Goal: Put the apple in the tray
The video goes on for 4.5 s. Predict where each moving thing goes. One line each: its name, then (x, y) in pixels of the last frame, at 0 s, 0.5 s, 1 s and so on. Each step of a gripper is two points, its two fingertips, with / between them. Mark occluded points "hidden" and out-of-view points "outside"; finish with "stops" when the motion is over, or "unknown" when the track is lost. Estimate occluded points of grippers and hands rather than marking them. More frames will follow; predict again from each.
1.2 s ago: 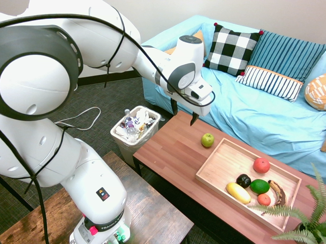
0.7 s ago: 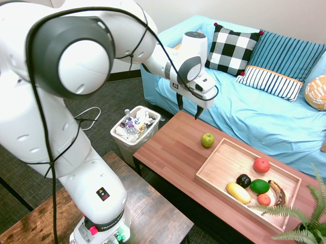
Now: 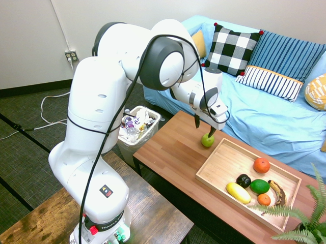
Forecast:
green apple: (207, 140) (207, 140) (207, 140) (207, 139) (210, 142) (218, 153) (226, 163) stops
gripper: (209, 135)/(198, 126) (212, 140)/(202, 132) (210, 144)/(201, 136) (211, 145)/(202, 136) (213, 140)/(206, 133) (231, 149)/(223, 140) (227, 168)/(220, 158) (226, 168)/(219, 158) (228, 170)/(219, 159) (234, 166)/(224, 153)

